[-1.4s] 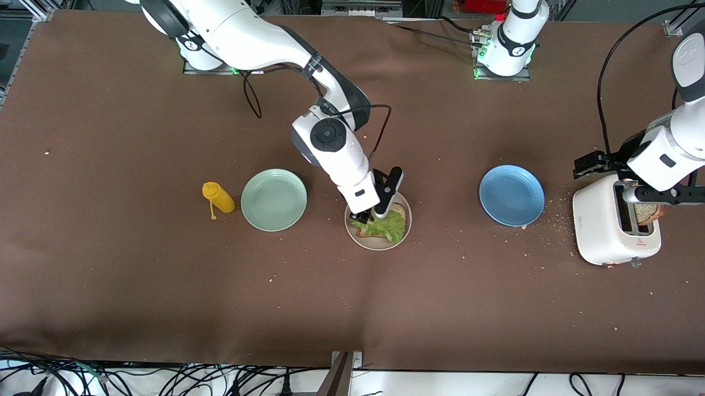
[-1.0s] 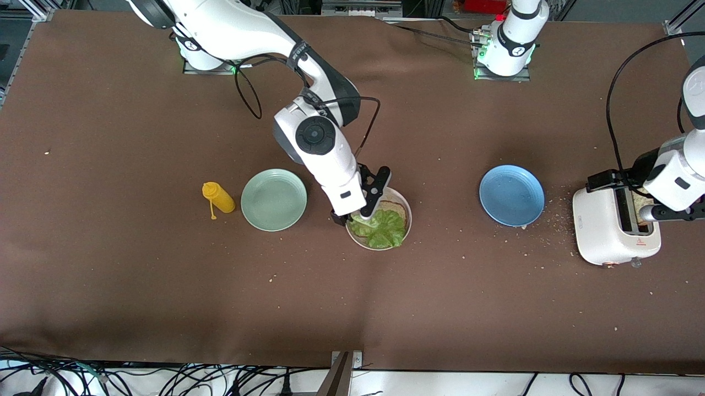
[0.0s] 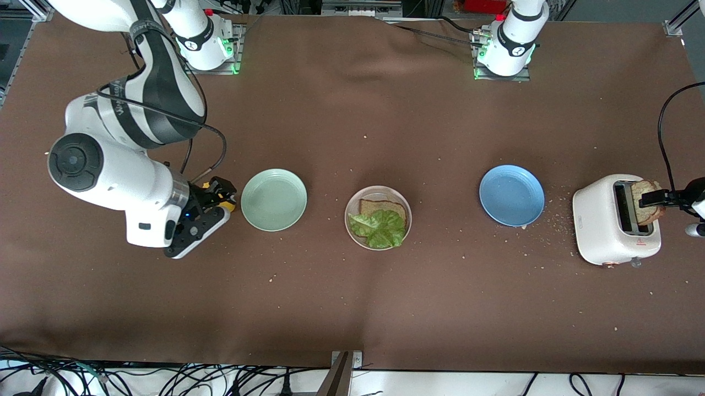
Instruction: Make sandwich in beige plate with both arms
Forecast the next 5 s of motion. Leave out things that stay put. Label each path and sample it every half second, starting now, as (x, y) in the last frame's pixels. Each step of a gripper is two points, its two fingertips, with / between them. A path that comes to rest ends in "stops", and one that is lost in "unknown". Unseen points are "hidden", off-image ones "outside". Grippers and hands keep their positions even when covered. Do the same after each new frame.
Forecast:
toasted bread slice: (645, 204) (645, 204) (664, 198) (573, 188) (474, 187) (400, 203) (376, 214) (370, 213) (374, 211) stops
robot's left gripper: (641, 204)/(679, 206) (642, 209)/(658, 210) (675, 204)/(679, 204) (616, 189)/(620, 190) (474, 192)/(476, 193) (400, 213)/(402, 213) (383, 223)/(386, 223) (374, 219)/(377, 219) (385, 224)/(402, 224) (440, 243)/(465, 242) (501, 235)/(530, 234)
robot's right gripper: (199, 227)/(231, 202) (117, 188)/(157, 175) (63, 143)/(109, 140) (31, 141)/(77, 143) (47, 140)/(92, 140) (54, 137)/(98, 137) stops

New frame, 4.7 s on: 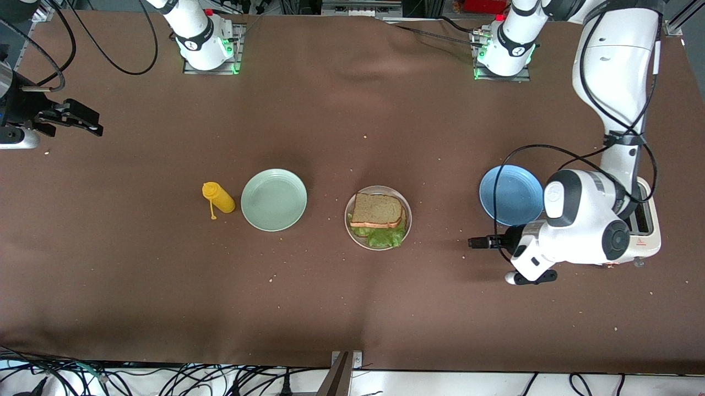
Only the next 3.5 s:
robot's left gripper: (466, 242)/(492, 241) (516, 231)/(548, 231) (530, 229)/(562, 229) (555, 216)/(591, 216) (584, 173)/(626, 173) (586, 139)/(631, 140) (597, 137)/(642, 136) (604, 138)/(648, 137)

